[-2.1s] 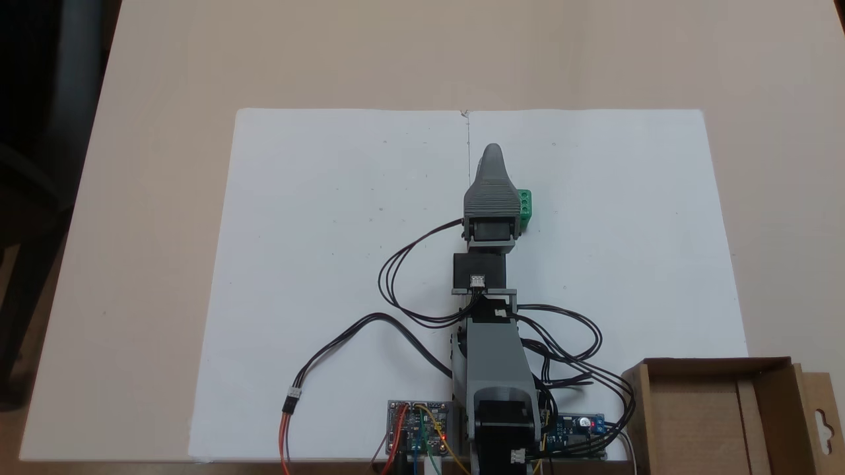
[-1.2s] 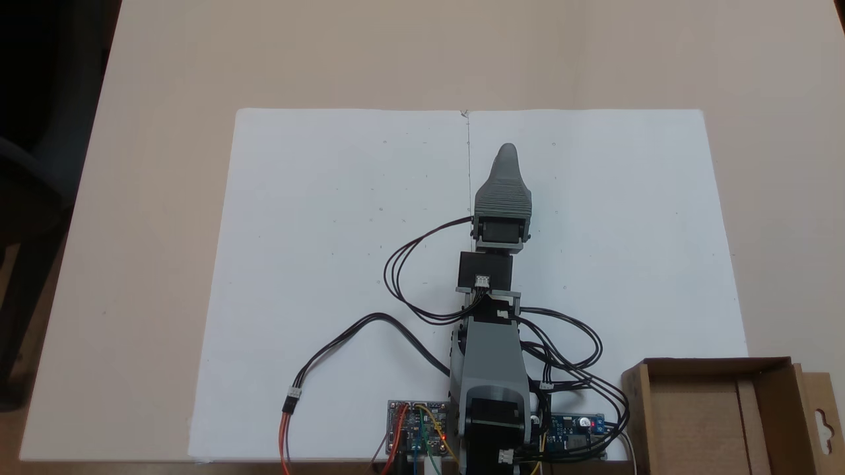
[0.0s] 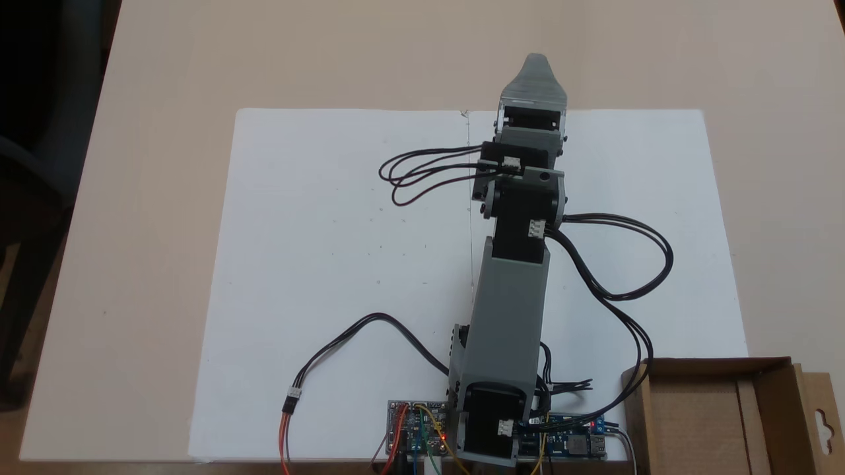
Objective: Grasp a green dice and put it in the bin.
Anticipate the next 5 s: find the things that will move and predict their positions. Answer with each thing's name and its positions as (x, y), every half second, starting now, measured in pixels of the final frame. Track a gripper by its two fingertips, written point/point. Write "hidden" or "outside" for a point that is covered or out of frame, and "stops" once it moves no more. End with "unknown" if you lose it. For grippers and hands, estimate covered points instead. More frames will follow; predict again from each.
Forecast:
gripper: (542, 19)/(526, 73) (517, 125)/(506, 177) (519, 128)/(507, 180) (536, 137)/(519, 185) (550, 135)/(526, 179) (549, 125)/(526, 168) (544, 119)/(523, 161) (542, 125)/(521, 166) (541, 128)/(520, 168) (538, 132)/(518, 170) (536, 138)/(517, 176)

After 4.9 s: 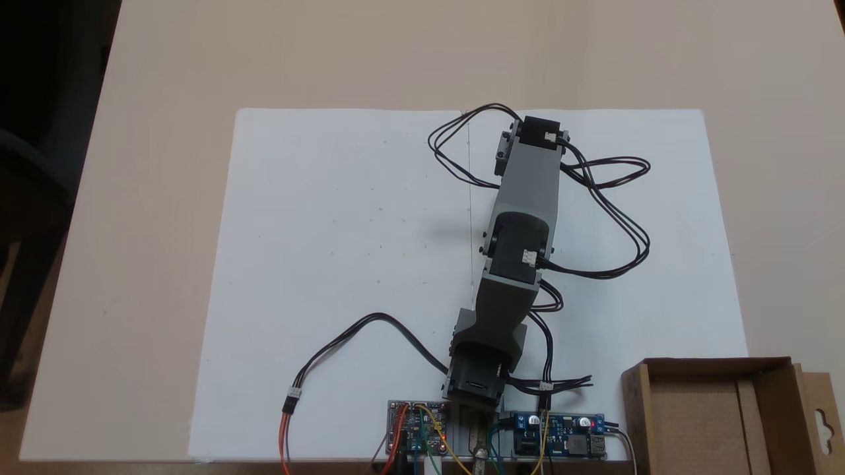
gripper: (537, 135)/(518, 173) (532, 149)/(515, 182) (524, 167)/(514, 185) (570, 95)/(559, 118) (748, 190)/(720, 202) (838, 383)/(801, 371) outside/(791, 393) outside/(805, 290) (615, 9)/(591, 64) (506, 20)/(500, 75) (496, 94)/(491, 140)

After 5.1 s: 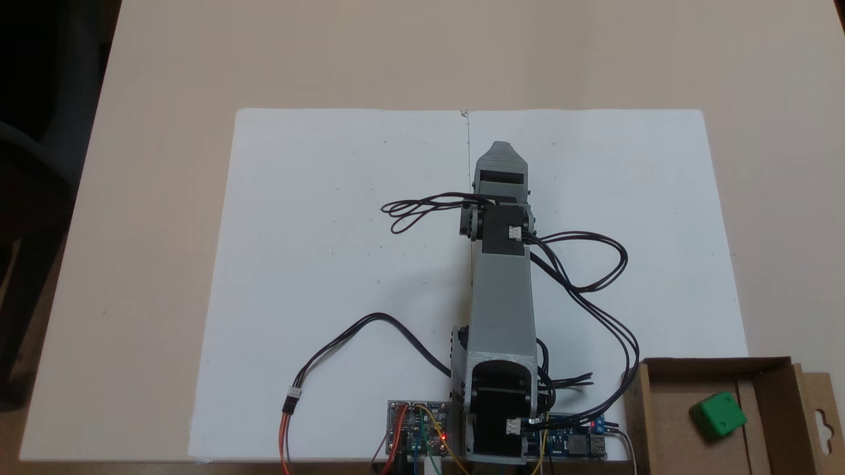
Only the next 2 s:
gripper: (497, 93)/(491, 138) (494, 106)/(488, 143) (485, 144)/(479, 175) (488, 147)/(481, 168) (495, 151)/(486, 154)

